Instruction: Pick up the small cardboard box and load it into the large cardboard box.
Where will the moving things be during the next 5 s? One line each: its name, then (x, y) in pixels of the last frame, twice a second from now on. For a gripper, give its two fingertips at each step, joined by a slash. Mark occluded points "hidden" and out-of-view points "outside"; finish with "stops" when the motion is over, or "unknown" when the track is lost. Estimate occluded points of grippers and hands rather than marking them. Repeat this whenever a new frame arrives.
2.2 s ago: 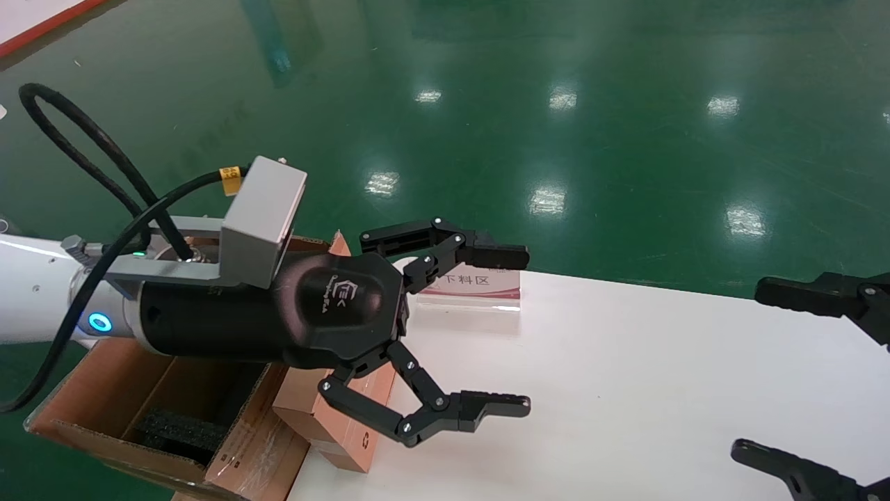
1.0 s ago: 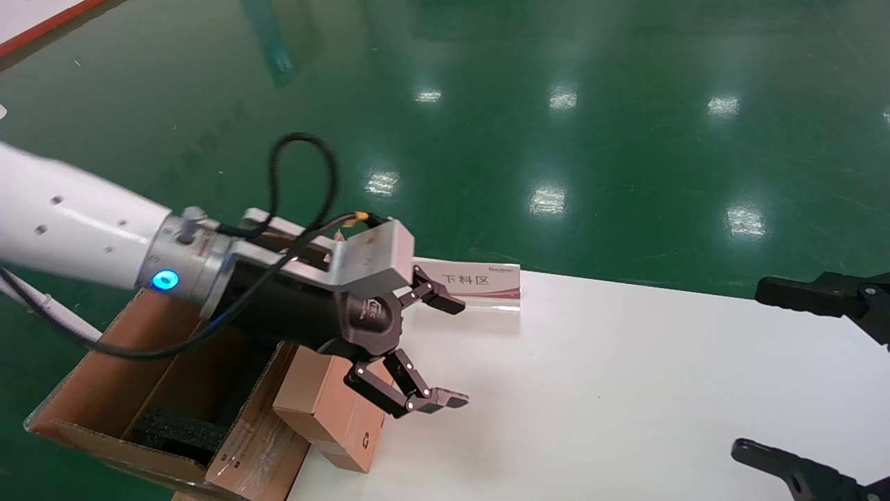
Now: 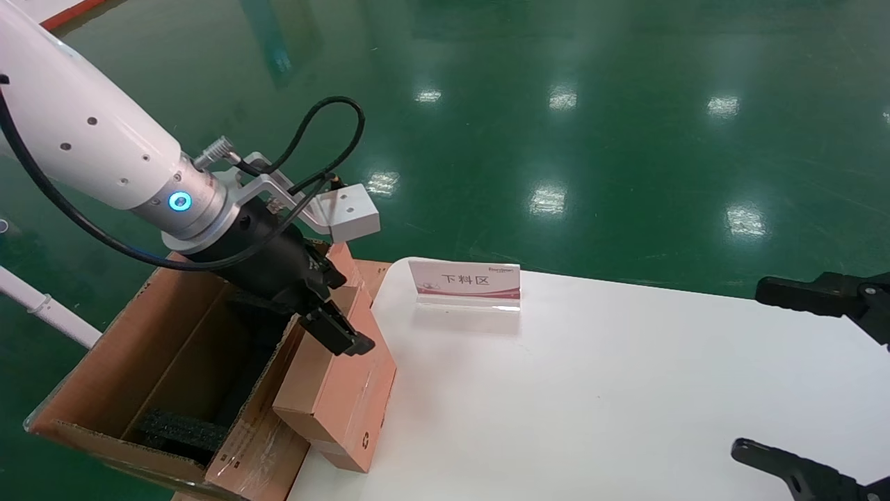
robot's left gripper: (378, 336)/(362, 282) (354, 349)/(336, 296) (342, 362)/(323, 310) (347, 365)/(326, 313) (346, 374)/(324, 322) (342, 385)/(320, 333) (340, 381)/(317, 330) (340, 383)/(317, 333) (341, 389)/(318, 338) (346, 397)/(323, 346) (345, 394)/(323, 345)

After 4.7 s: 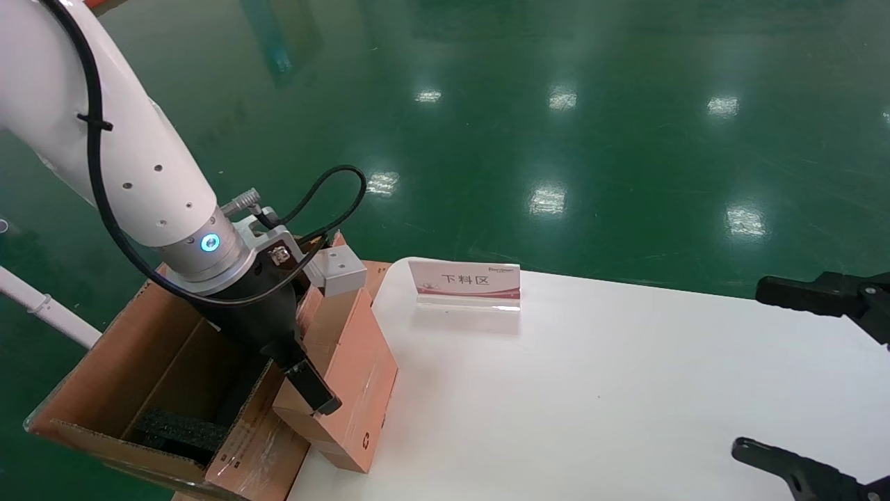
small cardboard box: (339, 380) (341, 380) (348, 380) (352, 366) (282, 337) (212, 308) (142, 278) (150, 319) (146, 342) (143, 337) (147, 324)
robot's left gripper: (345, 396)/(323, 345) (344, 392)/(325, 347) (342, 385)/(330, 357) (357, 339)/(347, 319) (323, 177)/(310, 161) (191, 173)/(176, 158) (137, 251)/(123, 238) (144, 296)/(128, 285) (146, 317)/(130, 308) (143, 313)/(126, 304) (151, 303)/(133, 294)
robot's right gripper: outside/(885, 337) outside/(874, 342) (844, 460)/(848, 361) (833, 429)/(835, 381) (839, 448)/(842, 368) (863, 492)/(866, 346) outside/(883, 337) stops

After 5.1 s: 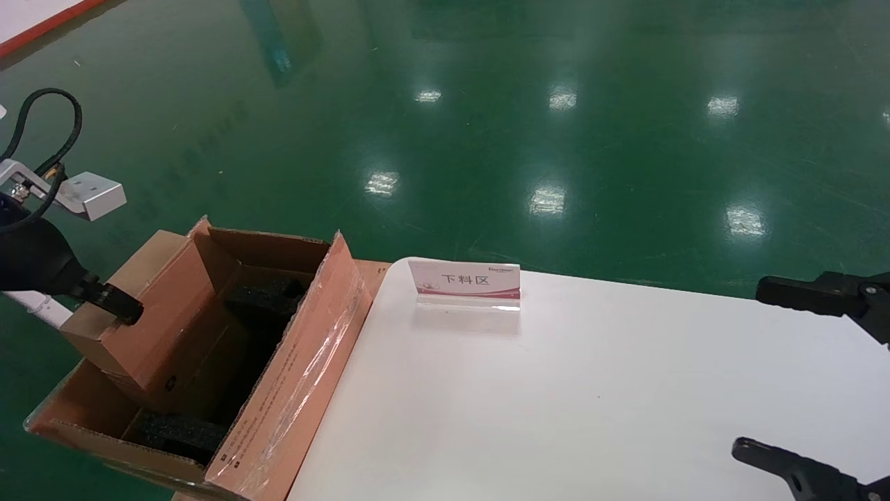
small cardboard box: (147, 321) (156, 324) (158, 330) (158, 335) (159, 340) (186, 357) (227, 383) stops
robot's left gripper: (154, 303)/(136, 294) (164, 305)/(146, 296) (165, 314)/(148, 305) (159, 324)/(143, 315) (155, 331)/(140, 323) (155, 334)/(135, 323) (178, 318)/(144, 298) (254, 243)/(217, 212) (300, 228)/(266, 188) (388, 268)/(366, 215) (476, 325)/(463, 251)

